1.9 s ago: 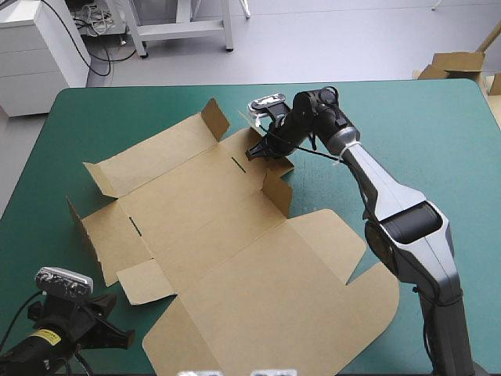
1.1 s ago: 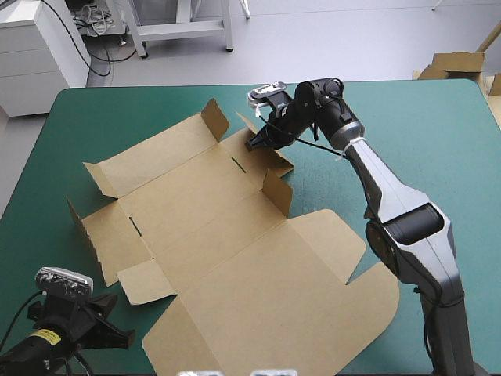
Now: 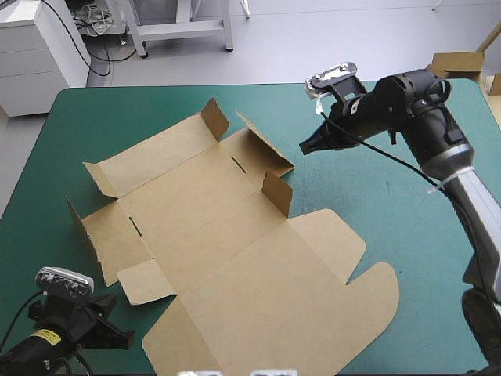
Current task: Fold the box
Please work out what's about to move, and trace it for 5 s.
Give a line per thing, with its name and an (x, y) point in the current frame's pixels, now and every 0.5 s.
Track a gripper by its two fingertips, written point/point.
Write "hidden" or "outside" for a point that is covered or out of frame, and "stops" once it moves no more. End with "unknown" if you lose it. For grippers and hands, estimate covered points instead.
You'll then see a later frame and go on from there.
brown cardboard box: (236, 247) (236, 247) (236, 247) (236, 247) (236, 247) (236, 247) (236, 247) (239, 246) (244, 244) (246, 249) (245, 256)
right gripper: (319, 149)/(340, 146) (322, 172)/(344, 170) (322, 172)/(344, 170) (310, 174)/(329, 174) (290, 185)/(308, 183) (274, 195)/(291, 191) (273, 199)/(284, 196) (278, 198)/(284, 196) (282, 196)/(285, 195) (275, 193)/(277, 191) (262, 189)/(263, 186)

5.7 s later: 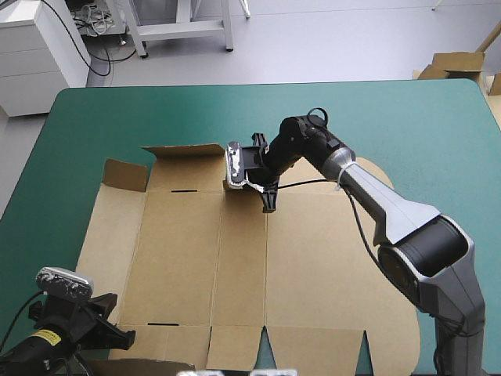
left gripper: (117, 295)/(117, 295) (120, 304)/(120, 304) (120, 304)/(120, 304) (120, 304)/(120, 304) (99, 253)/(100, 256) (79, 203)/(81, 209) (73, 199)/(75, 206) (77, 226)/(79, 233) (81, 253)/(82, 261) (106, 270)/(94, 275) (127, 270)/(109, 274)
right gripper: (245, 183)/(245, 180) (241, 196)/(241, 180) (295, 163)/(305, 140) (408, 169)/(427, 170) (411, 204)/(429, 205) (414, 240)/(431, 240) (416, 253)/(432, 253) stops

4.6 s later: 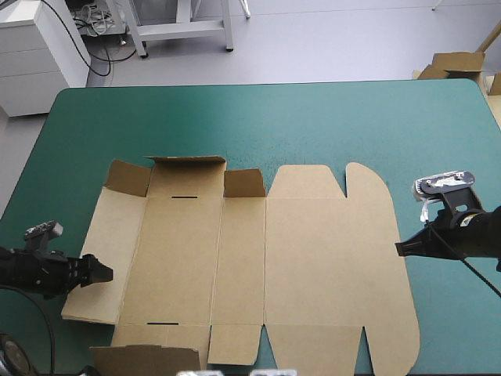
brown cardboard box: (245, 268) (246, 268) (246, 266) (248, 255) (279, 246) (307, 260) (312, 262) (313, 261) (313, 262) stops
left gripper: (112, 273)/(97, 277) (124, 272)/(109, 275) (113, 274)/(110, 275) (119, 238)/(116, 239) (196, 173)/(194, 171) (268, 166)/(268, 163) (280, 165)/(280, 162) (280, 163)/(280, 160) (281, 164)/(281, 161) (282, 167)/(282, 164) (282, 168)/(282, 165)
right gripper: (416, 252)/(432, 252) (416, 252)/(432, 252) (416, 252)/(432, 252) (416, 252)/(432, 252) (415, 253)/(431, 253) (415, 253)/(431, 253) (415, 253)/(431, 253) (415, 252)/(431, 253) (411, 246)/(425, 252) (403, 219)/(414, 224) (410, 154)/(420, 159)

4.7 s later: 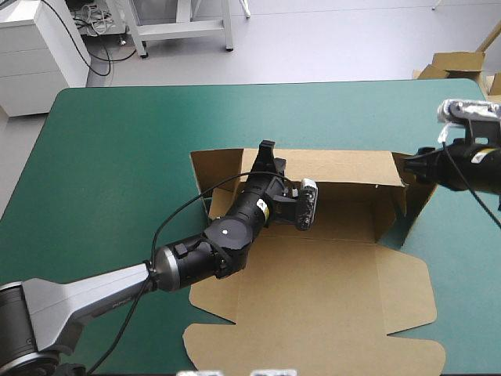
left gripper: (282, 168)/(282, 165) (283, 168)/(283, 165) (284, 170)/(284, 167) (279, 168)/(279, 165) (281, 166)/(280, 163) (283, 166)/(283, 163) (286, 166)/(286, 163) (288, 166)/(288, 163) (290, 157)/(289, 154) stops
right gripper: (416, 174)/(424, 179) (404, 134)/(415, 140) (417, 152)/(423, 155) (415, 166)/(420, 169) (417, 169)/(422, 172) (429, 164)/(434, 167) (443, 157)/(448, 160) (436, 171)/(441, 174) (435, 172)/(440, 175) (431, 192)/(436, 195) (416, 213)/(428, 218)

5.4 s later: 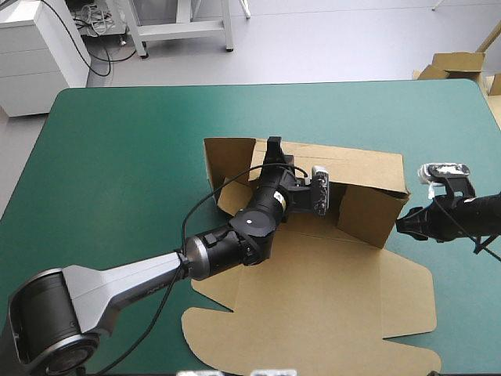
brown cardboard box: (310, 262) (310, 262) (310, 262) (310, 262) (310, 261) (309, 259) (305, 259) (298, 261) (297, 264) (310, 265) (314, 265)
left gripper: (290, 162)/(290, 159) (290, 162)/(290, 159) (290, 162)/(290, 159) (290, 162)/(290, 159) (289, 171)/(289, 155) (298, 185)/(301, 155) (293, 184)/(293, 145) (240, 144)/(224, 106) (137, 135)/(106, 117) (73, 152)/(52, 137) (85, 159)/(77, 150)
right gripper: (404, 230)/(422, 237) (391, 223)/(413, 230) (379, 219)/(399, 227) (379, 223)/(387, 226) (381, 217)/(387, 220) (383, 210)/(387, 212) (382, 209)/(386, 210) (376, 215)/(381, 216) (368, 210)/(373, 211) (354, 187)/(359, 187) (353, 148)/(368, 148)

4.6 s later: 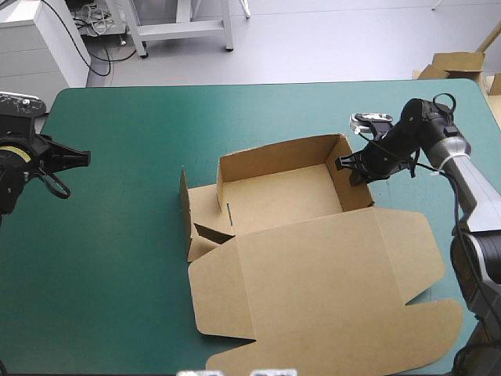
brown cardboard box: (313, 265) (314, 265) (314, 265) (314, 264) (307, 251) (284, 208) (253, 215) (239, 232) (227, 242) (239, 246) (251, 250)
left gripper: (66, 155)/(49, 139) (90, 160)/(84, 153) (93, 166)/(90, 161) (96, 172)/(94, 168) (104, 168)/(104, 165) (132, 155)/(131, 151) (139, 160)/(139, 156) (154, 156)/(153, 153) (167, 169)/(166, 165) (177, 174)/(173, 172) (187, 178)/(179, 177)
right gripper: (351, 182)/(355, 181) (354, 140)/(371, 140) (346, 160)/(365, 158) (341, 180)/(359, 175) (350, 170)/(356, 169) (357, 131)/(362, 132) (322, 136)/(327, 137) (293, 149)/(298, 150) (277, 157)/(281, 157) (291, 161)/(296, 161) (306, 165)/(311, 165)

